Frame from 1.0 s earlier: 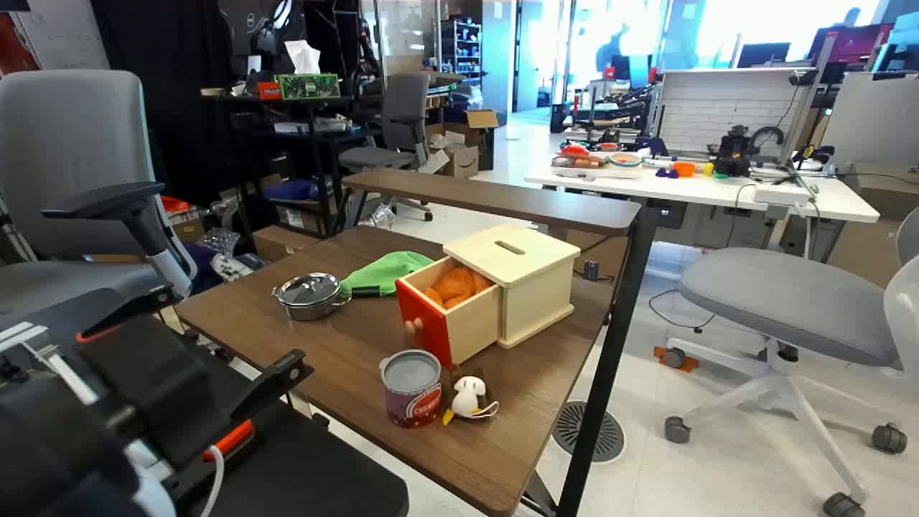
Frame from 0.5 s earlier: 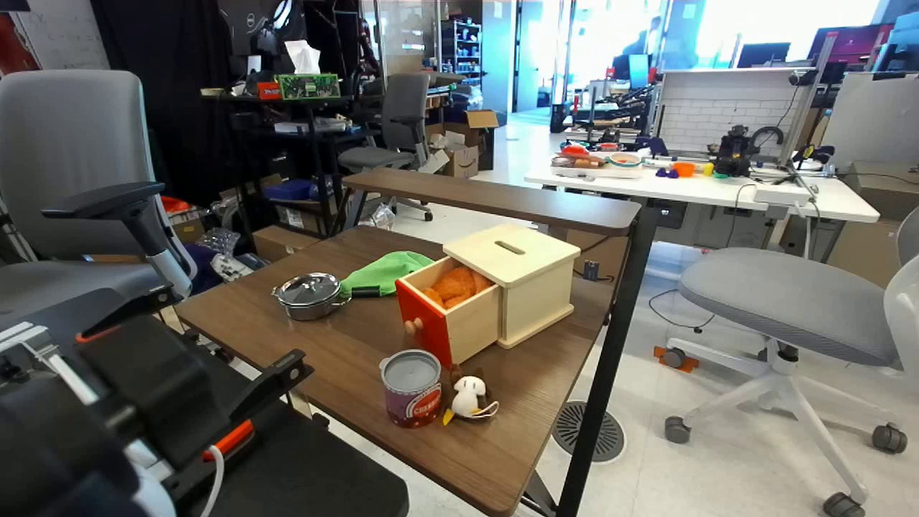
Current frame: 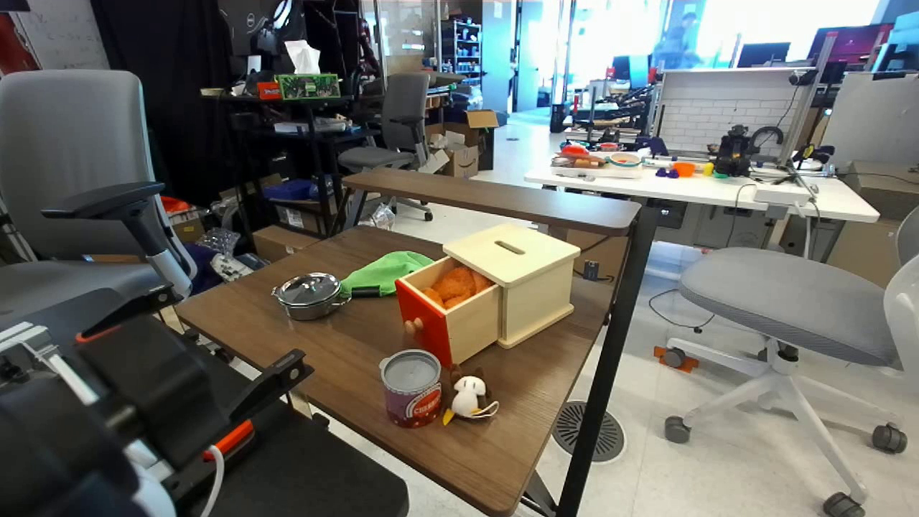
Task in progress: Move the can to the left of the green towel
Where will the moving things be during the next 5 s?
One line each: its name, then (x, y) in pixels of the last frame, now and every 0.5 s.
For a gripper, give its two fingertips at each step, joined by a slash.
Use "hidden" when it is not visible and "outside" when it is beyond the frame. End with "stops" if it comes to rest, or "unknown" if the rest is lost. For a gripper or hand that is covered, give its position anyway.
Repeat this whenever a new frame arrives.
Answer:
gripper: outside (346, 179)/(288, 167) (386, 325)/(333, 297) (426, 385)/(379, 348) (438, 402)/(398, 367) (438, 406)/(400, 372) (440, 393)/(403, 358) (430, 378)/(397, 338) (403, 384)/(367, 346) (410, 376)/(361, 348) (428, 362)/(370, 343)

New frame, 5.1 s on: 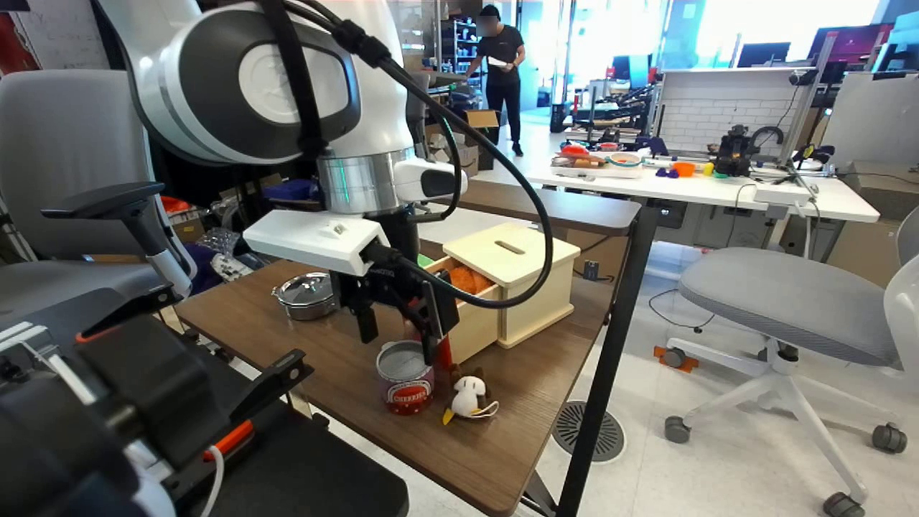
red-labelled gray can: (405, 378) (405, 378) (409, 377) (405, 367) (383, 316) (361, 264) (350, 242) (340, 223) (339, 244) (340, 254) (342, 258)
gripper: (431, 361)/(373, 342) (435, 378)/(376, 359) (432, 391)/(381, 374) (432, 386)/(386, 373) (407, 330)/(360, 323) (376, 244)/(332, 241) (372, 205)/(333, 204) (358, 225)/(324, 225) (354, 246)/(322, 247) (359, 259)/(328, 260) (366, 252)/(325, 255)

